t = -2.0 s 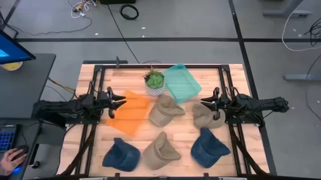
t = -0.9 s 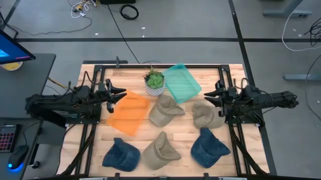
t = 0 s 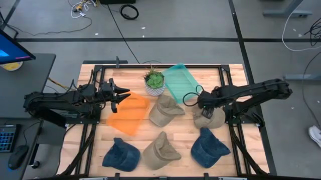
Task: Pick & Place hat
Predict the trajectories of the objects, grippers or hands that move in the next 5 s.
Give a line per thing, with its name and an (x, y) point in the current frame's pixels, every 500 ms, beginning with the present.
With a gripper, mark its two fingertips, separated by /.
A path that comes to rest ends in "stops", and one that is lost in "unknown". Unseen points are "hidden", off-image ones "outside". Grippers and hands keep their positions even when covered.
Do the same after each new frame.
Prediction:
tan cap: (208, 116) (208, 116) (209, 116) (195, 97) (187, 84) (183, 81) (182, 83) stops
robot's right gripper: (206, 107)/(209, 101) (208, 109)/(211, 105) (207, 110)/(208, 110) (196, 94)/(196, 94) (191, 69)/(191, 69) (188, 79)/(188, 79) (188, 78)/(190, 77) (175, 94)/(176, 90) (169, 113)/(170, 107) (167, 114)/(169, 108) (166, 118)/(167, 112)

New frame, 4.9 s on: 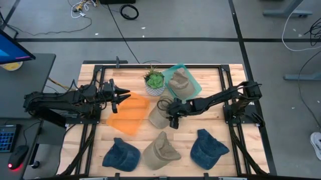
tan cap: (165, 112) (166, 111) (168, 105) (185, 88) (182, 87) stops
robot's right gripper: (166, 118)/(168, 112) (167, 117)/(167, 116) (174, 112)/(174, 111) (192, 92)/(192, 92) (192, 87)/(192, 87) (191, 90)/(191, 90) (190, 92)/(189, 91) (185, 91)/(184, 87) (182, 94)/(182, 89) (183, 93)/(183, 92) (184, 97)/(184, 96)

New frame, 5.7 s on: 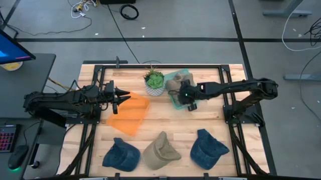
tan cap: (160, 152) (160, 152) (160, 152) (160, 152) (160, 152) (168, 148) (183, 105) (185, 93) (183, 90) stops
robot's left gripper: (130, 93)/(131, 97) (134, 102)/(134, 106) (144, 120)/(143, 124) stops
robot's right gripper: (182, 98)/(181, 93) (174, 115)/(174, 109) (174, 133)/(174, 127) (173, 159)/(171, 153) (171, 160)/(170, 154) (179, 149)/(179, 148) (193, 104)/(193, 103) (199, 83)/(199, 83) (194, 86)/(194, 86) (191, 86)/(190, 85) (192, 85)/(191, 83)

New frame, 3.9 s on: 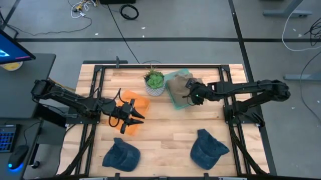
robot's left gripper: (145, 119)/(144, 123) (145, 119)/(144, 123) (145, 119)/(144, 123) (145, 119)/(144, 123) (146, 114)/(145, 118) (146, 114)/(145, 118) (144, 118)/(143, 122) (130, 134)/(131, 140) (121, 153)/(125, 157) (124, 157)/(125, 159) (124, 159)/(124, 159)
robot's right gripper: (193, 86)/(193, 86) (192, 86)/(191, 85) (192, 85)/(191, 83) (187, 83)/(188, 80) (180, 91)/(180, 91) (181, 89)/(181, 89) (177, 87)/(178, 86) (174, 98)/(176, 95) stops

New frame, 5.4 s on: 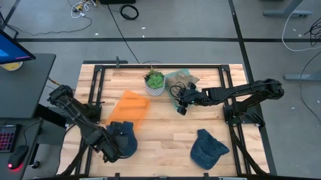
blue cap: (122, 139) (124, 127) (127, 116) (127, 117) stops
blue cap: (208, 150) (208, 150) (208, 150) (208, 150) (208, 150) (208, 150) (208, 150) (193, 141) (174, 130) (161, 124) (161, 119)
robot's left gripper: (119, 142)/(119, 142) (123, 117)/(123, 117) (123, 121)/(123, 121) (124, 120)/(123, 121) (125, 116)/(124, 121) (135, 113)/(134, 120) (140, 114)/(139, 120) (142, 114)/(142, 121) (154, 120)/(152, 127) (163, 121)/(162, 127) (161, 120)/(160, 123)
robot's right gripper: (175, 99)/(177, 95) (175, 99)/(177, 95) (176, 100)/(178, 96) (175, 105)/(176, 102) (187, 125)/(187, 121) (202, 143)/(205, 138) (204, 152)/(207, 148) (200, 149)/(200, 149) (174, 133)/(174, 132) (164, 126)/(164, 126) (164, 125)/(164, 125)

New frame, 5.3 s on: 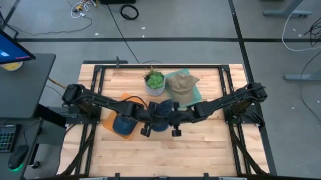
blue cap: (126, 118) (126, 118) (125, 118) (130, 119) (133, 119) (135, 120) stops
blue cap: (162, 116) (144, 115) (127, 114) (130, 116) (133, 118) (135, 119) stops
orange plastic tray: (126, 116) (126, 116) (126, 116) (130, 116) (133, 117) (135, 118) stops
robot's left gripper: (158, 121)/(158, 122) (143, 117)/(142, 117) (120, 116)/(119, 116) (124, 124)/(124, 124) (128, 120)/(127, 121) (137, 114)/(135, 120) (127, 107)/(127, 108) (130, 110)/(130, 110) (129, 108)/(129, 108) (129, 98)/(129, 99) (123, 98)/(123, 98)
robot's right gripper: (165, 121)/(165, 120) (166, 125)/(166, 119) (166, 125)/(166, 119) (166, 125)/(166, 119) (166, 125)/(166, 119) (165, 125)/(165, 120) (165, 125)/(165, 120) (165, 124)/(165, 119) (165, 124)/(166, 118) (180, 107)/(181, 101) (192, 106)/(192, 100)

